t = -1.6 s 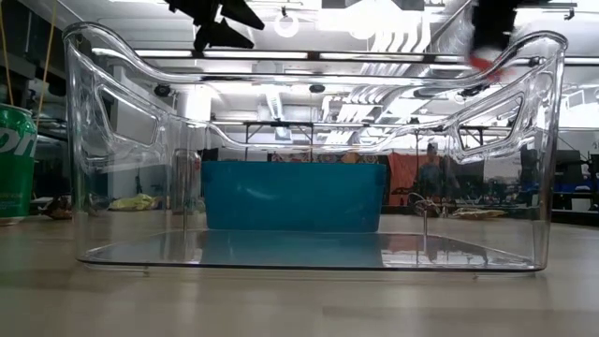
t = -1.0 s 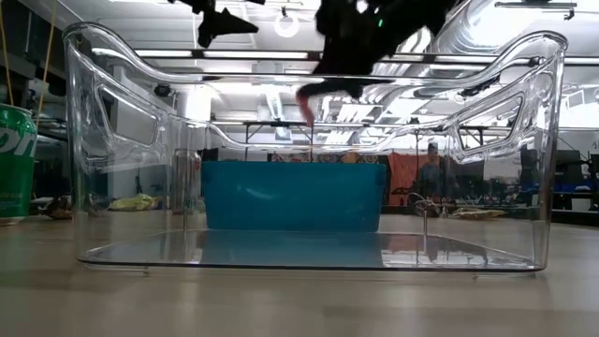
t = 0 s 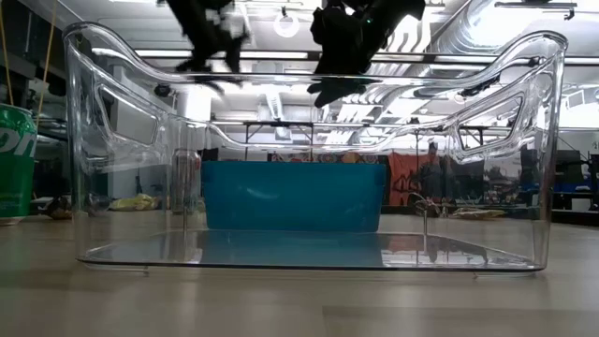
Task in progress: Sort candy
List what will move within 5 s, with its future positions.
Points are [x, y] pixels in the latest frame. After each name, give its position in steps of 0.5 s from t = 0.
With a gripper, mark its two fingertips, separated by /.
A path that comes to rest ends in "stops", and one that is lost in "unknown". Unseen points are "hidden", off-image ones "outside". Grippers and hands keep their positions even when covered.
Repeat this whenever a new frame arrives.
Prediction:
small yellow-green candy: [202, 204] [202, 204] [202, 204] [202, 204] [202, 204] [231, 158] [260, 112] [288, 66] hidden hidden hidden
robot's left gripper: [222, 94]/[238, 88] [198, 169]/[217, 165] [199, 194]/[219, 190] [188, 201]/[208, 201] [190, 203]/[191, 203] [219, 148]/[219, 148] [274, 48]/[274, 48] [285, 65]/[285, 65] [282, 91]/[283, 88] [270, 65]/[271, 37] [238, 7]/outside
robot's right gripper: [310, 93]/[317, 107] [307, 84]/[316, 103] [307, 86]/[316, 103] [307, 87]/[317, 104] [307, 87]/[317, 104] [307, 90]/[317, 105] [322, 69]/[333, 79] [330, 66]/[341, 77] [330, 66]/[342, 77] [329, 65]/[341, 77] [324, 58]/[339, 74]

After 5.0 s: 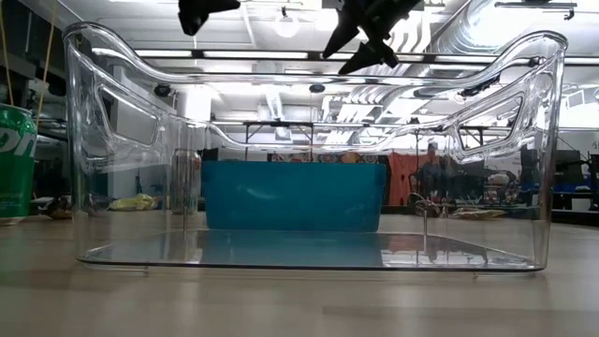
pale green wrapped candy: hidden hidden hidden hidden hidden hidden hidden hidden hidden [126, 3] [269, 70]
robot's left gripper: [238, 7]/outside [238, 9]/outside [239, 4]/outside outside outside outside outside outside outside outside [265, 65]/[265, 65]
robot's right gripper: [324, 58]/[339, 74] [319, 44]/[332, 63] [321, 38]/[330, 57] [302, 10]/[314, 35] [300, 6]/[312, 33] [301, 8]/[313, 34] [302, 11]/[313, 35] [307, 18]/[318, 41] [307, 18]/[318, 41] [303, 12]/[314, 37] outside/[308, 15]

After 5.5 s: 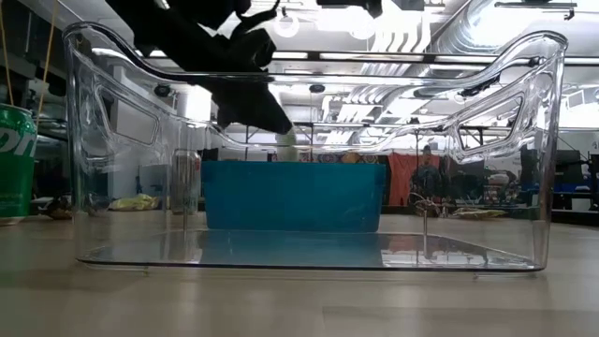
grey wrapped candy: hidden hidden hidden hidden hidden hidden [120, 3] [279, 103] hidden hidden hidden
robot's left gripper: [287, 132]/[290, 129] [256, 99]/[256, 70] outside outside outside outside outside [295, 92]/[295, 92] [311, 140]/[315, 135] [282, 43]/[284, 18] outside
robot's right gripper: outside/[317, 3] outside/[318, 5] outside/[319, 8] outside/[323, 14] outside/[326, 20] outside/[328, 23] outside/[329, 24] [318, 3]/[330, 25] [323, 10]/[334, 31] [340, 10]/[348, 31] outside/[383, 15]

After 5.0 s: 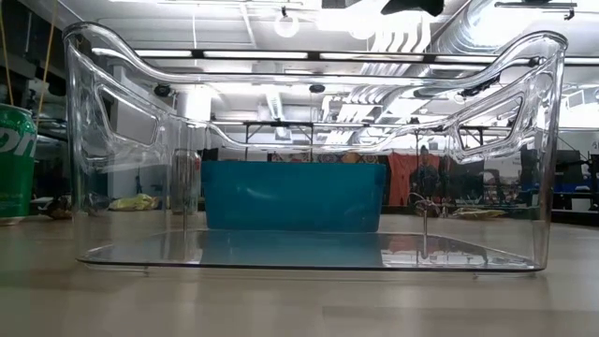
small green candy: hidden hidden hidden hidden hidden [244, 70] [285, 134] hidden hidden hidden hidden
robot's left gripper: outside outside outside outside outside [270, 61]/[271, 59] [286, 135]/[297, 121] [273, 33]/[277, 3] [271, 33]/[275, 4] [269, 39]/[275, 12] outside
robot's right gripper: outside/[383, 15] [366, 10]/[372, 34] [365, 16]/[370, 38] [364, 18]/[370, 39] [363, 18]/[369, 39] [344, 1]/[352, 23] [345, 1]/[354, 23] outside/[506, 47] outside outside [582, 85]/[582, 88]

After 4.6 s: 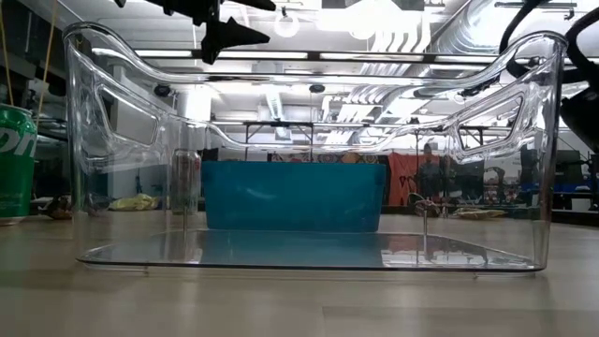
yellow wrapped candy: [127, 204] [127, 204] [127, 204] [127, 204] [127, 204] [127, 204] [127, 204] [127, 204] [127, 204] [135, 190] [187, 131]
robot's left gripper: [269, 39]/[275, 11] outside outside [243, 3]/outside [203, 78]/[220, 71] [147, 159]/[165, 166] [129, 182]/[150, 189] [130, 194]/[151, 200] [125, 200]/[143, 206] [139, 204]/[139, 204] [199, 109]/[199, 109]
robot's right gripper: outside [475, 66]/[476, 67] [324, 77]/[324, 77] [316, 147]/[326, 153] [294, 105]/[311, 122] [302, 91]/[317, 105] [316, 105]/[331, 116] [314, 104]/[330, 116] [313, 103]/[329, 116] [315, 105]/[330, 117] [309, 91]/[324, 104]

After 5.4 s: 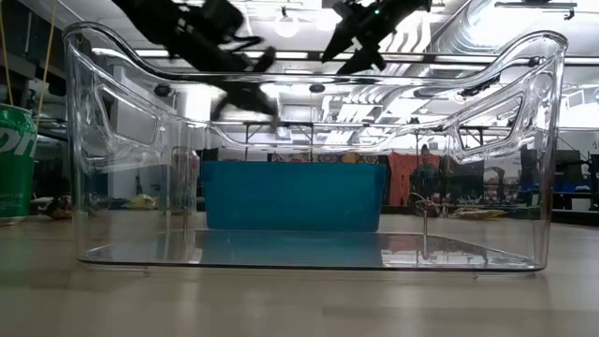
tan candy packet: [478, 213] [478, 213] [478, 213] [478, 213] [470, 199] [462, 184] [440, 170] [368, 160] hidden hidden hidden
robot's left gripper: [276, 113]/[276, 113] [299, 146]/[303, 142] [267, 122]/[280, 109] [234, 116]/[248, 105] [239, 114]/[253, 102] [240, 114]/[254, 102] [255, 82]/[265, 67] [263, 67]/[272, 50] [266, 65]/[274, 47] [270, 37]/[271, 6] outside
robot's right gripper: [321, 63]/[335, 77] [333, 63]/[347, 76] [341, 72]/[356, 83] [400, 132]/[418, 136] [449, 202]/[474, 199] [470, 218]/[481, 214] [417, 141]/[418, 141] [340, 130]/[340, 130] [317, 136]/[332, 148] [326, 93]/[339, 106] [348, 92]/[359, 100]

